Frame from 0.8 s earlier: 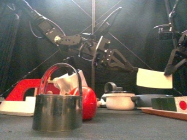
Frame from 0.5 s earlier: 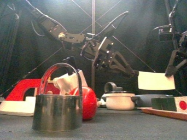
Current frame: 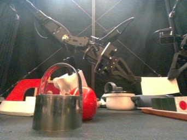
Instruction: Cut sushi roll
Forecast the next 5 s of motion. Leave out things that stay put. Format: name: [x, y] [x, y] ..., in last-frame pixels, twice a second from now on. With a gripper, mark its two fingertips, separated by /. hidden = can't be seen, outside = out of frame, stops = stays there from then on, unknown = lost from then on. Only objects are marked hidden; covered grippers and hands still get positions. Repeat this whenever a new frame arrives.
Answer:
toy cleaver with cream blade and dark handle: [156, 85] [157, 88] [157, 88] [157, 88] [157, 88] [157, 89] [157, 90] [158, 93] [158, 96] [159, 97] [159, 98]
left gripper: [135, 82]/[137, 79] [135, 84]/[137, 82] [135, 85]/[137, 82] [135, 85]/[137, 82] [135, 85]/[136, 82] [134, 86]/[136, 83] [133, 87]/[135, 85] [134, 90]/[136, 88] [134, 93]/[136, 90] stops
right gripper: [170, 80]/[168, 78] [171, 82]/[169, 81] [171, 82]/[169, 81] [171, 82]/[169, 81] [171, 83]/[169, 81] [171, 83]/[169, 81] [171, 84]/[169, 82] [173, 87]/[171, 85] [174, 90]/[172, 89] [175, 93]/[173, 91] [176, 95]/[174, 93]

